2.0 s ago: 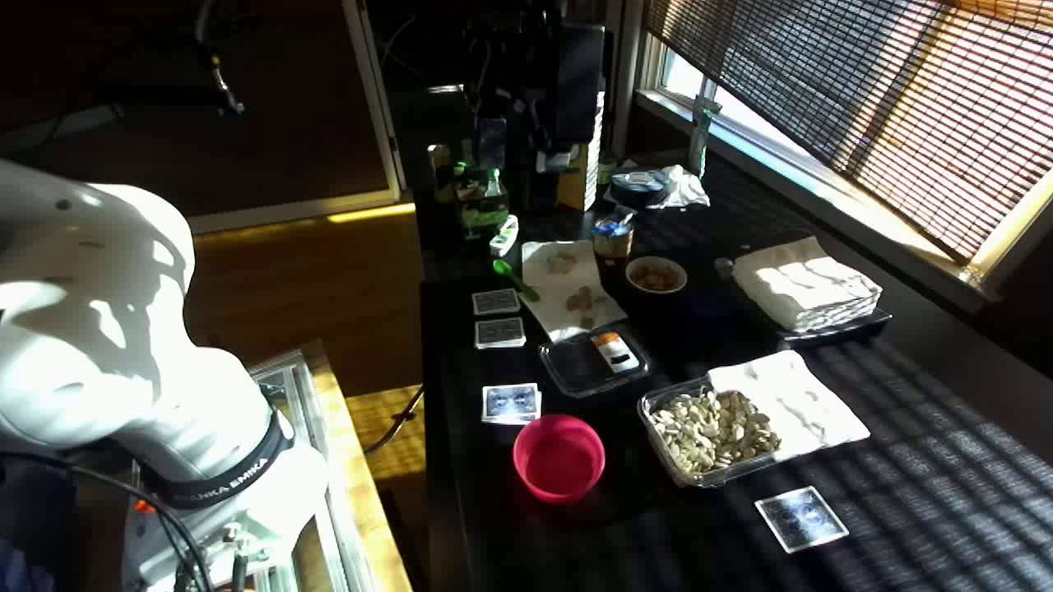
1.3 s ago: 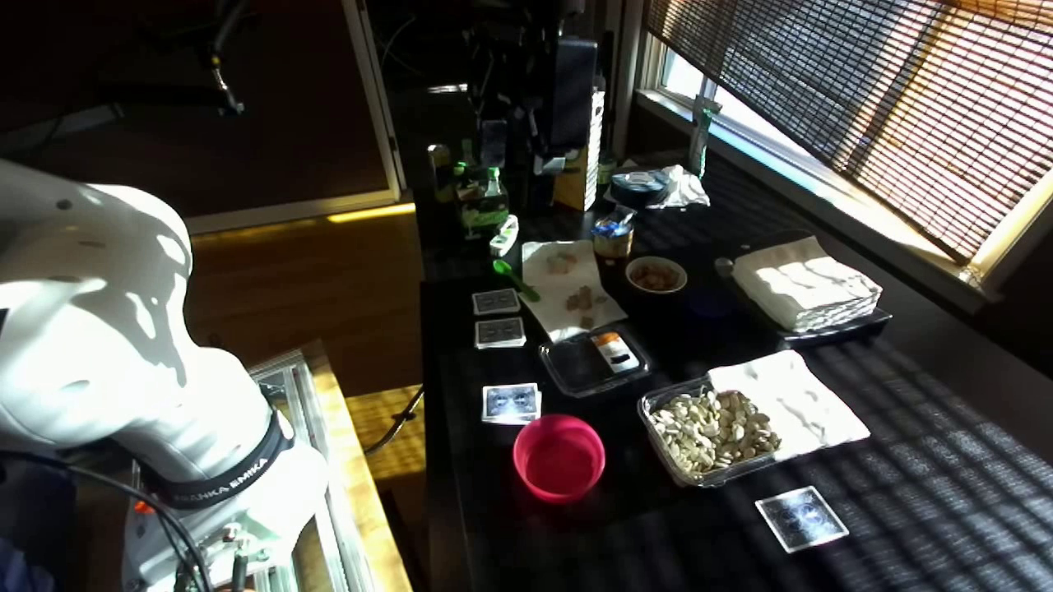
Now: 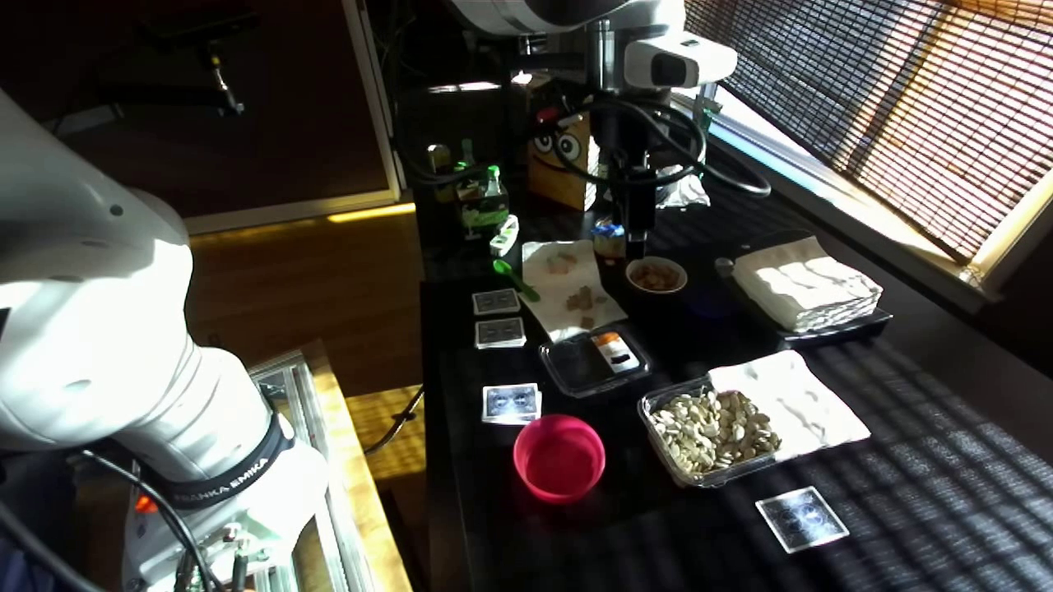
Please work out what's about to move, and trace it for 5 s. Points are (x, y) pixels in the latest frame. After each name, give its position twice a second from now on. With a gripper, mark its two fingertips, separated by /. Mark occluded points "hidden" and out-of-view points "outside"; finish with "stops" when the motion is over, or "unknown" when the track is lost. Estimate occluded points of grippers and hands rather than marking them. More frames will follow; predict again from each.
gripper: (638, 257)/(626, 225) (657, 317)/(655, 276) (691, 373)/(692, 328) (704, 410)/(713, 362) (687, 427)/(705, 382) (683, 435)/(707, 391) (688, 428)/(706, 398) (703, 413)/(707, 407) (703, 413)/(703, 413) (707, 417)/(722, 393) (703, 435)/(725, 388)

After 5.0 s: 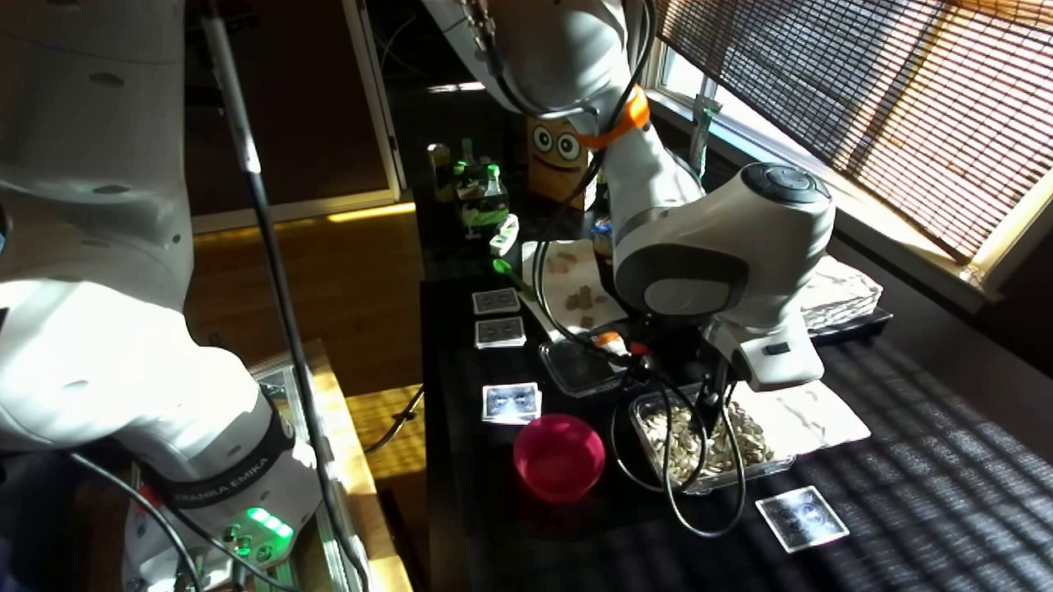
handful of pistachio shells: (701, 429) (699, 433) (699, 437) (707, 436) (712, 430) (720, 420) (734, 403) (688, 369) (635, 334) (607, 331) (584, 334)
gripper: (703, 435)/(725, 388) (699, 443)/(714, 395) (698, 447)/(710, 402) (703, 439)/(709, 412) (711, 428)/(712, 422) (717, 424)/(718, 418) (734, 413)/(735, 406) (705, 382)/(705, 375) (634, 326)/(632, 320) (590, 322)/(587, 317) (586, 346)/(583, 340)

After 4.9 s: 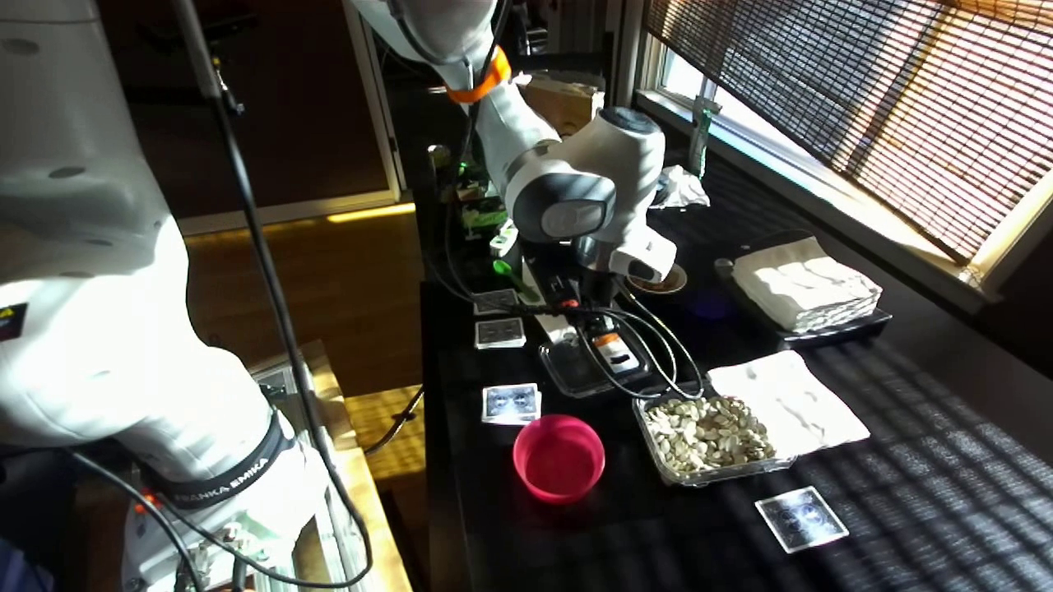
handful of pistachio shells: (586, 329) (579, 347) stops
gripper: (586, 342)/(583, 337) (587, 350)/(584, 343) (597, 355)/(592, 346) (613, 367)/(596, 337) (626, 388)/(598, 345) (615, 388)/(587, 345) (619, 384)/(593, 340) (621, 387)/(597, 343) (623, 388)/(601, 345) stops

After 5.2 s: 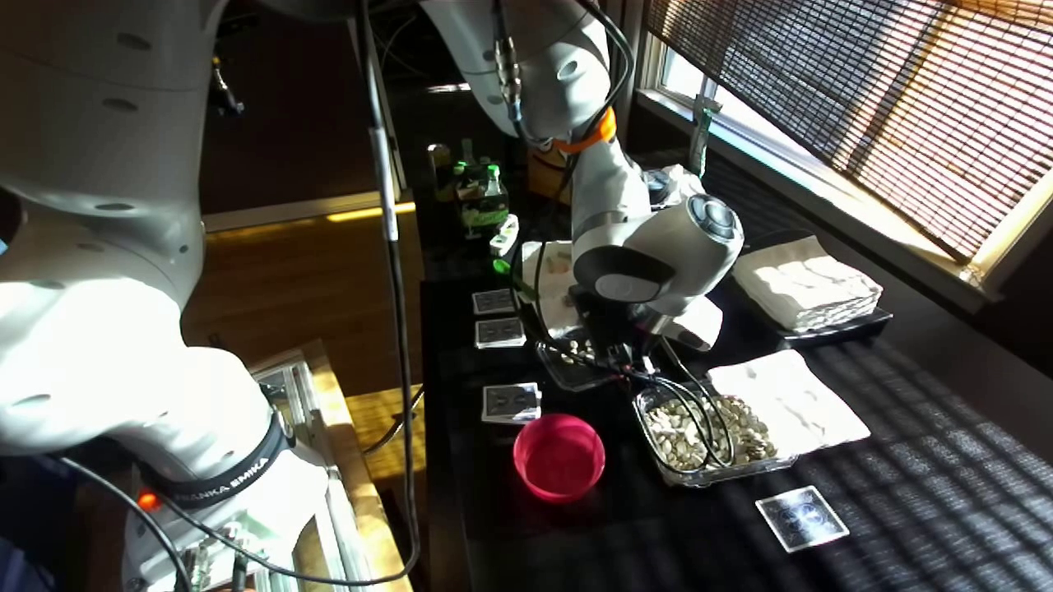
clear plastic lid: (592, 355) (592, 355) (592, 355) (592, 355) (591, 355) (590, 352) (593, 345) (598, 337) (602, 335) stops
gripper: (619, 384)/(605, 351) (621, 386)/(607, 348) (623, 389)/(611, 345) (627, 384)/(615, 341) (626, 383)/(616, 345) (623, 381)/(615, 353) (623, 370)/(620, 359) (623, 366)/(622, 361) stops

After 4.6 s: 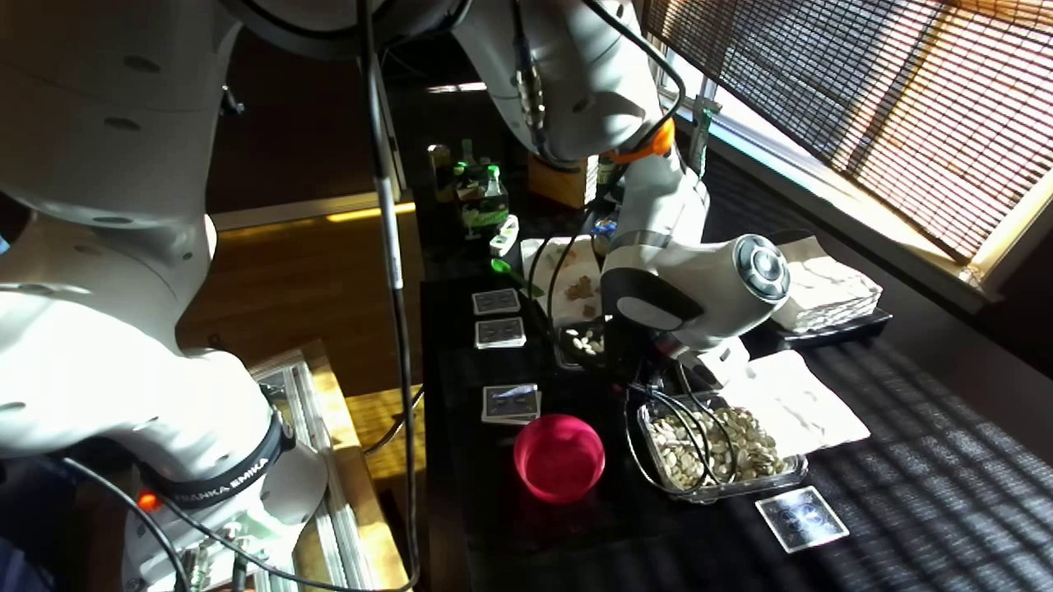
clear plastic lid: (607, 334) (609, 329) (610, 325) (612, 322) (613, 320) (615, 318) (617, 317) stops
handful of pistachio shells: (587, 342) (588, 338) (589, 334) (591, 332) (593, 331) (596, 330) (599, 329) stops
gripper: (628, 371)/(628, 368) (629, 364)/(629, 360) (629, 358)/(629, 354) (629, 355)/(629, 352) (630, 353)/(630, 349) (634, 350)/(634, 346) (636, 350)/(636, 346) (637, 347)/(638, 343) stops

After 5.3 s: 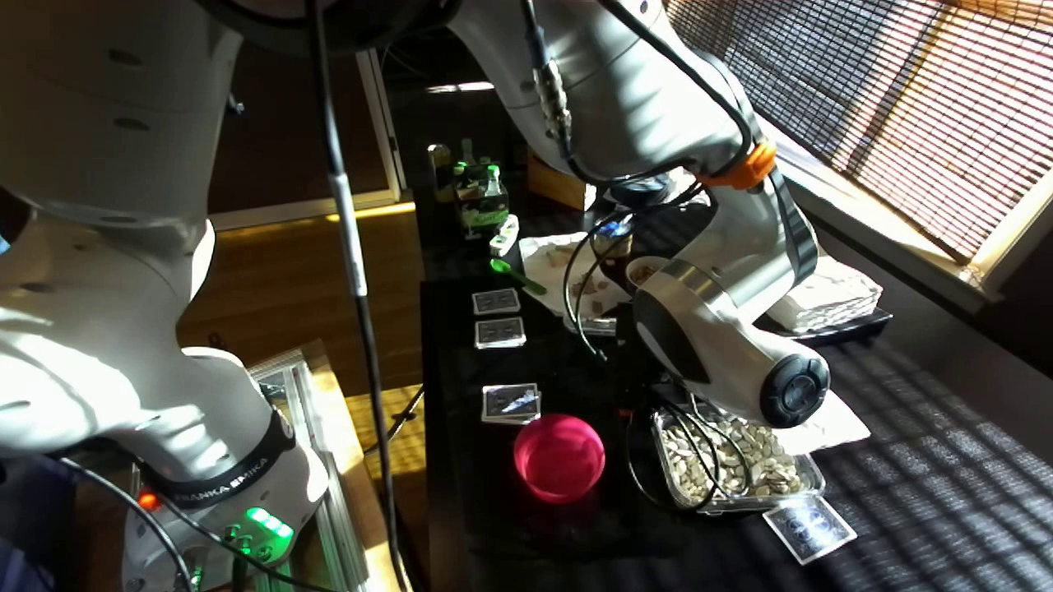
clear plastic lid: (620, 309) (623, 309) (626, 309) (630, 309) (631, 306) (631, 303) (632, 300) (635, 296) (638, 290) stops
handful of pistachio shells: (602, 321) (604, 319) (606, 318) (609, 317) (610, 314) (611, 311) (613, 307) (616, 302) (620, 295) stops
gripper: (640, 338)/(641, 334) (640, 337)/(641, 333) (642, 338)/(642, 334) (646, 337)/(647, 334) (646, 333)/(647, 329) (648, 331)/(649, 327) (651, 327)/(651, 323) (657, 323)/(657, 319) (666, 314)/(666, 310) (671, 310)/(671, 305) (674, 308)/(674, 304)

